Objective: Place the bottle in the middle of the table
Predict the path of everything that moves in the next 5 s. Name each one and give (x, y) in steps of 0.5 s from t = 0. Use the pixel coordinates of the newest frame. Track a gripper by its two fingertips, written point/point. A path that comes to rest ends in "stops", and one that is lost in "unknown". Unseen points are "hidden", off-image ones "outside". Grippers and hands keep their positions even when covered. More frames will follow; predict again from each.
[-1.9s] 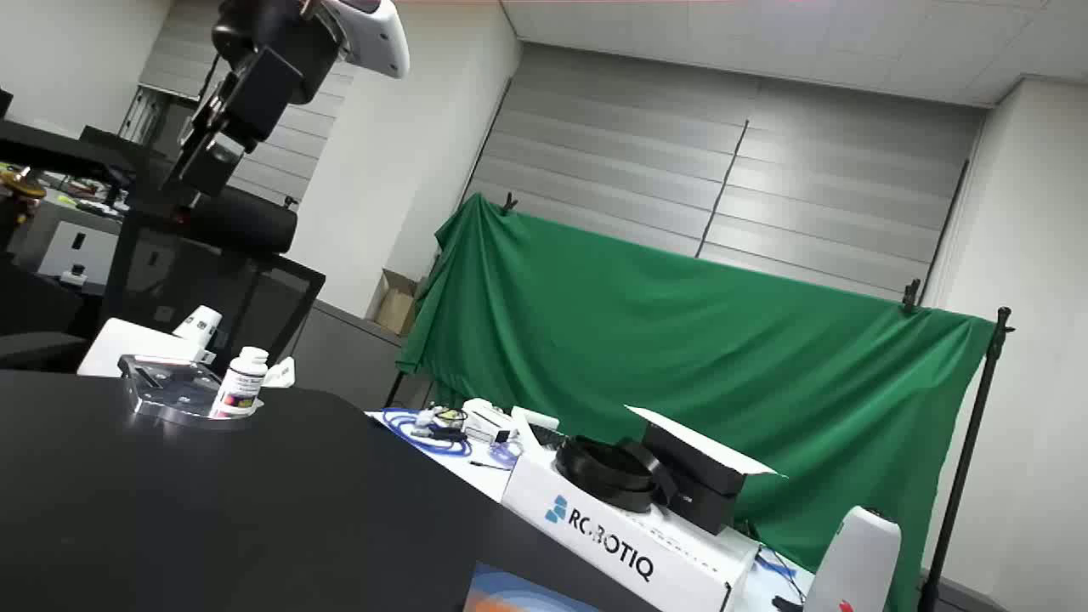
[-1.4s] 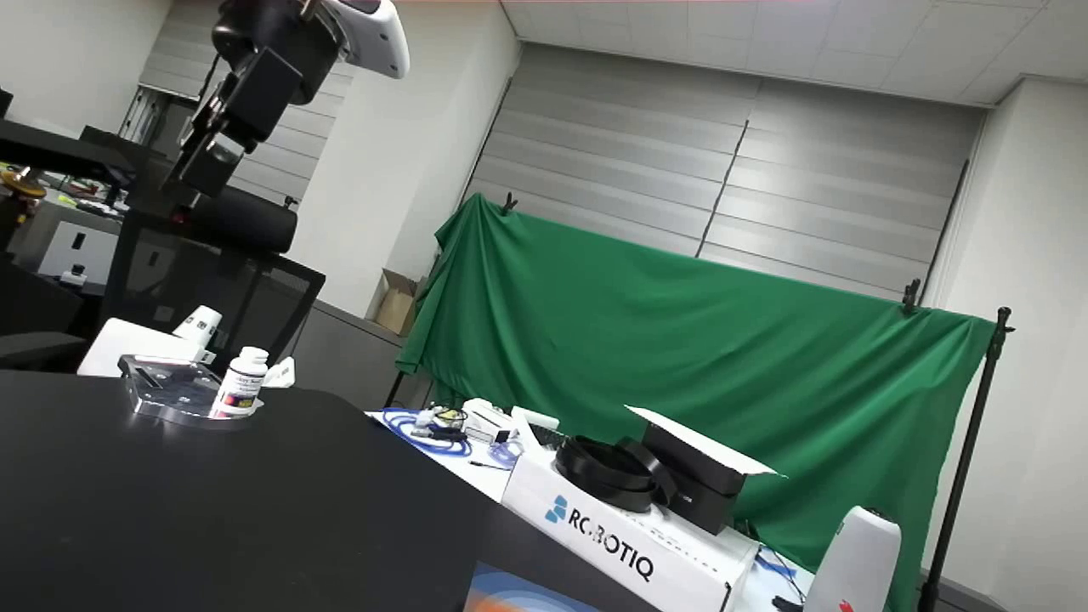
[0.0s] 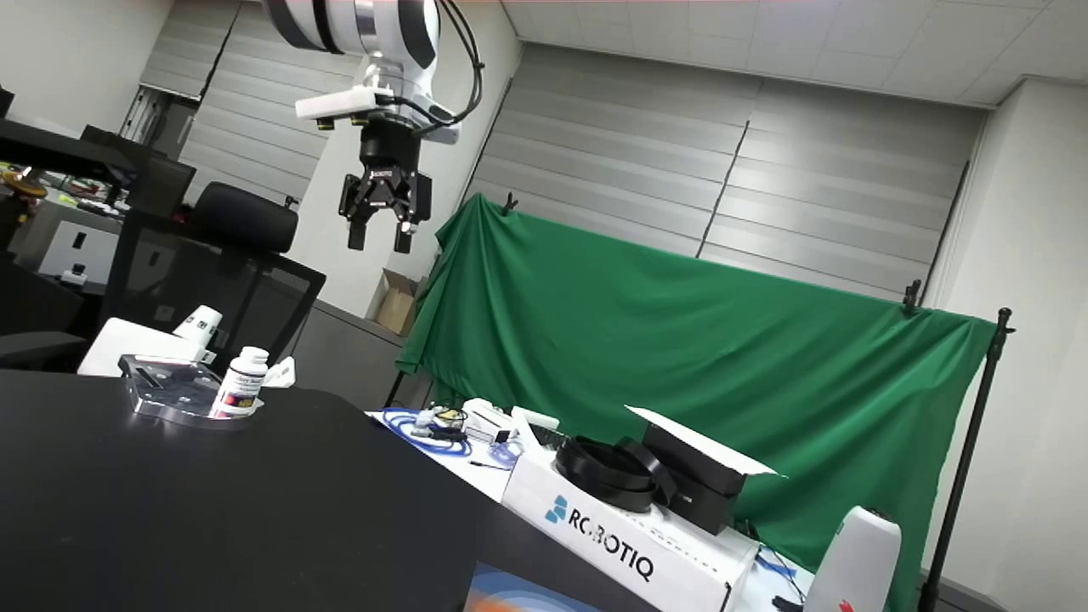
gripper: (401, 252)/(358, 249) (376, 265)/(335, 261) (381, 263)/(340, 259) (405, 282)/(367, 276) (378, 297)/(344, 288) (334, 301)/(299, 290) (336, 304)/(301, 293) (323, 320)/(288, 307) (301, 331)/(267, 316) (285, 343)/(253, 325) (281, 356)/(250, 338)

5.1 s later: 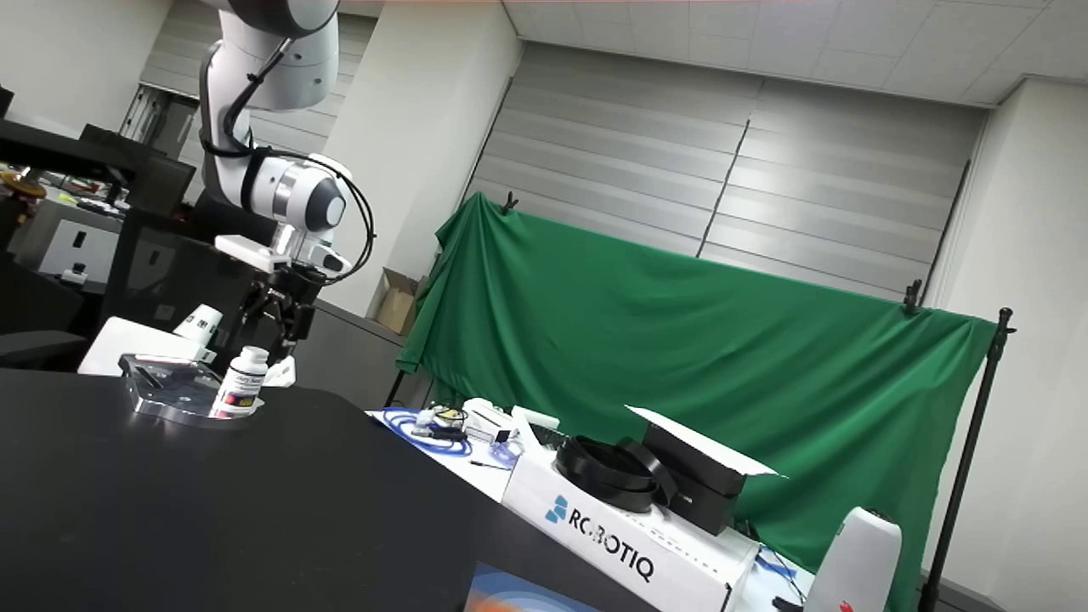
white supplement bottle: (240, 384) (240, 384) (246, 383) (283, 371) (358, 361) (393, 382) (428, 403) (394, 446) (351, 499) (304, 555) (301, 564)
gripper: (278, 357)/(248, 339) (272, 360)/(244, 343) (262, 364)/(249, 355) (292, 355)/(279, 347) (376, 341)/(362, 336) (456, 358)/(442, 354) (463, 375)/(447, 371) (403, 417)/(388, 408) (365, 468)/(353, 453) (321, 523)/(312, 503) (318, 536)/(309, 509)

